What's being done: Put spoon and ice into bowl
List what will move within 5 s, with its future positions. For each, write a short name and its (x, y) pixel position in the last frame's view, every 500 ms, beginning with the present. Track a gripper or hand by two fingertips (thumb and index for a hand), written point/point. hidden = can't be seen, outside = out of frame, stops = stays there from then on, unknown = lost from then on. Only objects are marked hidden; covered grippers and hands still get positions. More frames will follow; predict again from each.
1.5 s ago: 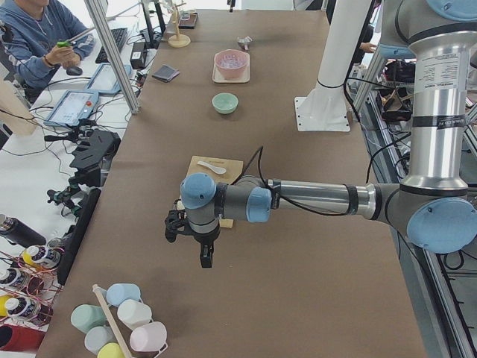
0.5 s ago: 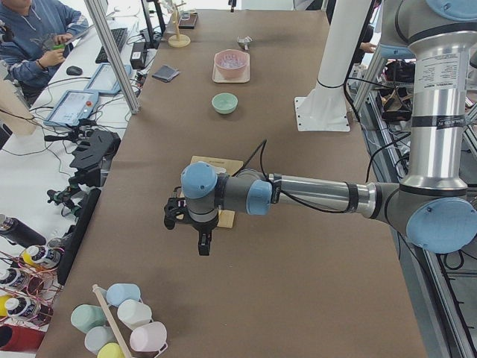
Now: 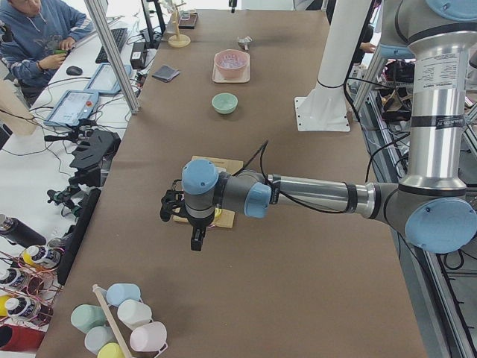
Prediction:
hand on the left: (62, 54)/(66, 56) (62, 52)/(67, 55) (63, 50)/(67, 53) (64, 48)/(68, 52) (64, 47)/(68, 50) (63, 44)/(67, 48) (62, 42)/(66, 45) (61, 40)/(65, 44) (62, 39)/(66, 43) (63, 40)/(68, 43) (66, 42)/(70, 45)
hand on the right: (63, 42)/(61, 47) (65, 42)/(64, 48) (66, 43)/(67, 50) (67, 43)/(69, 51) (67, 43)/(69, 51) (67, 43)/(69, 51) (67, 43)/(69, 51) (67, 43)/(68, 51) (67, 43)/(67, 50) (68, 42)/(68, 49) (69, 40)/(72, 47)
robot's left gripper: (198, 245)/(204, 220) (193, 239)/(201, 214) (193, 231)/(201, 208) (194, 230)/(202, 207) (194, 216)/(203, 194) (192, 187)/(199, 168) (194, 175)/(200, 157) stops
robot's right gripper: (233, 12)/(231, 6) (231, 11)/(229, 5) (230, 11)/(227, 5) (230, 13)/(227, 8) (223, 22)/(220, 17) (224, 40)/(222, 34) (230, 59)/(227, 53) (230, 63)/(228, 57) (230, 66)/(227, 60) stops

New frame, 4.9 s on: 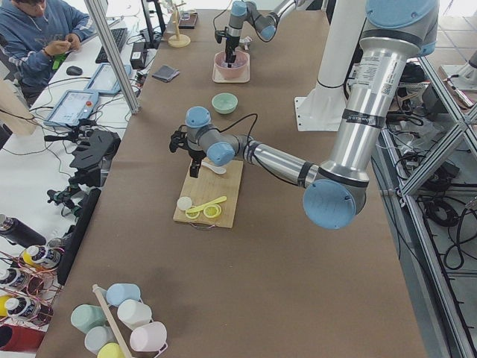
white spoon: (213, 168) (213, 168) (213, 168) (213, 168) (213, 168) (213, 168) (213, 167) (213, 161) (215, 136) (216, 116) (217, 111)
clear ice cube: (230, 63) (230, 61) (229, 58) (229, 62) (228, 82) (227, 93) (226, 101) (225, 107) hidden hidden hidden
robot's left gripper: (195, 176)/(201, 160) (197, 178)/(203, 161) (198, 180)/(204, 163) (200, 180)/(205, 163) (205, 171)/(213, 156) (209, 171)/(218, 158) (208, 172)/(217, 160) (210, 166)/(212, 163) (208, 143)/(209, 142) (219, 112)/(220, 111) (223, 97)/(224, 97)
robot's right gripper: (230, 67)/(228, 62) (230, 66)/(229, 64) (231, 59)/(229, 57) (230, 60)/(229, 58) (229, 83)/(228, 81) (227, 95)/(227, 92) (227, 96)/(226, 91) (230, 87)/(229, 80) (230, 70)/(228, 64) (227, 53)/(224, 47) (225, 42)/(222, 36)

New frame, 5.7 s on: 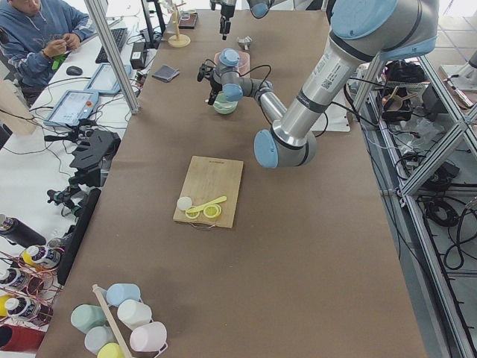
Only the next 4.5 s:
robot's left gripper: (209, 104)/(214, 93) (191, 138)/(198, 124) (175, 182)/(185, 164) (173, 212)/(184, 190) (186, 241)/(196, 217) (190, 250)/(201, 226) stops
robot's right gripper: (225, 40)/(222, 33) (225, 33)/(222, 27) (222, 22)/(220, 16) (221, 19)/(220, 13) (222, 16)/(221, 10) stops

